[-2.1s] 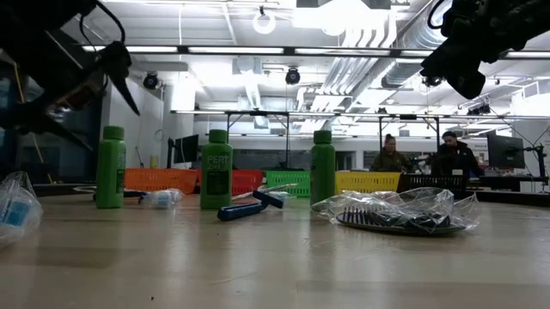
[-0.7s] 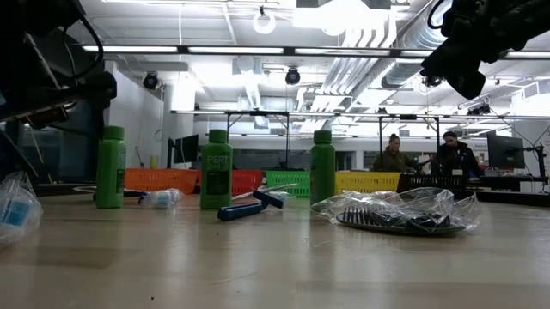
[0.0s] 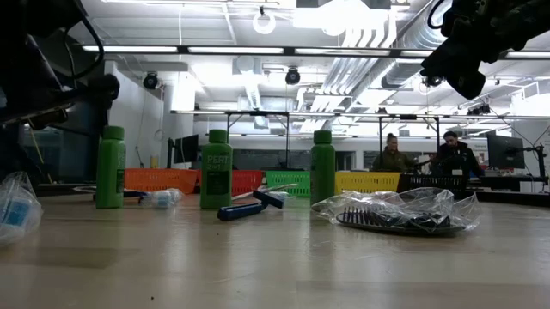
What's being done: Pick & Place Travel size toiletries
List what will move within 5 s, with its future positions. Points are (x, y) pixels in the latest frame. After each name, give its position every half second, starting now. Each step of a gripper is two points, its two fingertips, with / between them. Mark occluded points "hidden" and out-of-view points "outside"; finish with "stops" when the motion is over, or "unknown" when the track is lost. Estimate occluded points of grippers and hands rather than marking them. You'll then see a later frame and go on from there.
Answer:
robot's left gripper: (42, 178)/(111, 152) (44, 177)/(112, 149) (70, 182)/(112, 161) (81, 193)/(114, 170) (76, 206)/(110, 183) (78, 206)/(109, 183) (83, 204)/(113, 181) (88, 206)/(118, 182) (88, 207)/(118, 183) (89, 207)/(115, 187) (90, 206)/(111, 190)

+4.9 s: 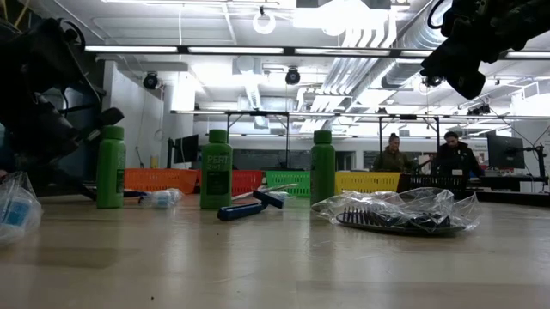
plastic-wrapped toothbrush: (112, 191) (112, 191) (112, 191) (112, 190) (113, 185) (107, 184) (118, 152) (130, 129) (145, 117) (161, 108) (178, 100)
robot's left gripper: (90, 206)/(111, 191) (90, 206)/(110, 191) (90, 206)/(110, 191) (90, 206)/(109, 192) (94, 203)/(102, 198) (101, 198)/(103, 196) (131, 167)/(132, 166) (140, 136)/(141, 135) (162, 111)/(162, 110) (165, 103)/(165, 102) (182, 101)/(182, 100)
robot's right gripper: (421, 68)/(420, 75) (421, 68)/(420, 75) (421, 68)/(420, 75) (421, 68)/(420, 74) (421, 68)/(420, 75) (421, 68)/(420, 74) (421, 68)/(420, 75) (451, 36)/(445, 43) (442, 46)/(436, 52) (424, 61)/(420, 64) (403, 65)/(403, 69)

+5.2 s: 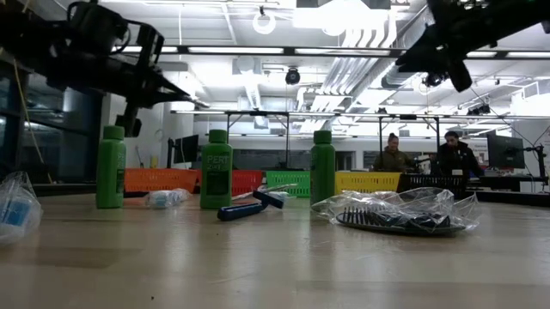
plastic-wrapped toothbrush: (185, 98) (212, 89) (231, 85) (242, 77) (242, 77) (242, 77) (278, 101) (323, 131) (368, 161) (370, 164) (370, 185)
robot's left gripper: (191, 100)/(191, 99) (219, 91)/(219, 90) (241, 88)/(241, 87) (249, 80)/(250, 79) (250, 80)/(250, 79) (249, 79)/(249, 78) (247, 83)/(249, 67) (236, 100)/(242, 76) (236, 100)/(241, 78) stops
robot's right gripper: (393, 67)/(396, 72) (337, 75)/(339, 82) (295, 74)/(299, 96) (259, 67)/(261, 89) (248, 62)/(250, 84) (241, 71)/(242, 82) (243, 76)/(243, 76) (274, 108)/(274, 108) (351, 145)/(352, 145) (364, 162)/(365, 161) (367, 163)/(373, 159)

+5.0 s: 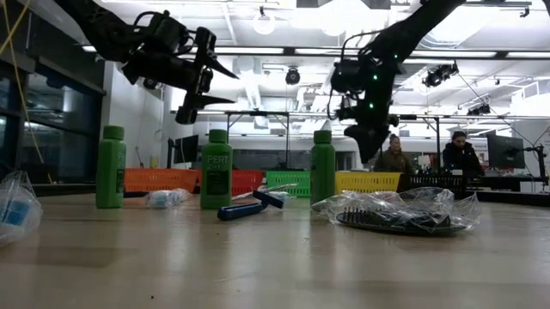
robot's left gripper: (235, 102)/(240, 80) (227, 115)/(235, 94) (223, 131)/(234, 112) (237, 160)/(249, 141) (244, 182)/(255, 167) (253, 184)/(263, 170) (246, 189)/(257, 174) (248, 201)/(259, 184) (253, 198)/(263, 181) (258, 202)/(268, 183) (259, 199)/(268, 179)
robot's right gripper: (367, 163)/(373, 159) (361, 145)/(371, 147) (338, 105)/(343, 117) stops

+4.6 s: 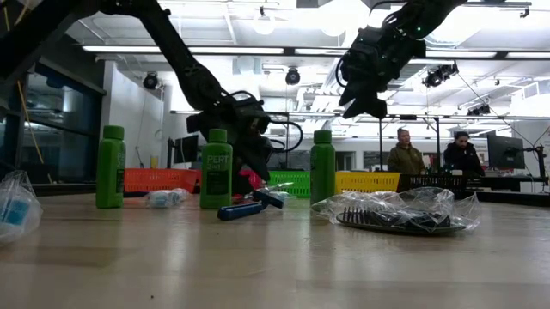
robot's left gripper: (258, 201)/(268, 181) (259, 198)/(268, 180) (262, 190)/(264, 186) (263, 185)/(263, 185) stops
robot's right gripper: (340, 105)/(344, 117) (339, 105)/(343, 117) (339, 105)/(343, 117) (340, 106)/(344, 117) (336, 116)/(339, 131) (313, 143)/(319, 160) (301, 164)/(310, 180) (294, 175)/(305, 191) (288, 175)/(299, 191) (285, 175)/(296, 192) (282, 176)/(294, 192)

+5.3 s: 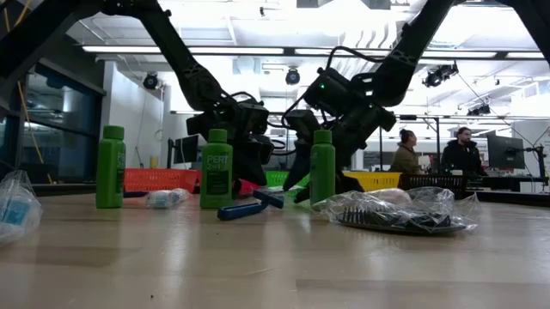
plastic-wrapped toothbrush: (268, 193) (266, 188) (267, 179) (286, 130) (334, 146) (354, 160) hidden hidden hidden hidden hidden
robot's left gripper: (264, 183)/(264, 183) (263, 183)/(263, 183) (263, 164)/(263, 164) (260, 138)/(260, 138) (259, 133)/(259, 132) (259, 135)/(259, 134) (256, 137)/(256, 137) (219, 146)/(220, 146) (152, 152)/(151, 151) (140, 166)/(132, 159) (136, 182)/(127, 177)
robot's right gripper: (286, 191)/(294, 201) (289, 189)/(289, 189) (295, 167)/(295, 167) (310, 121)/(310, 121) (364, 131)/(364, 131) (365, 152)/(365, 152) (363, 150)/(374, 157) (354, 132)/(365, 144) (349, 120)/(358, 133) stops

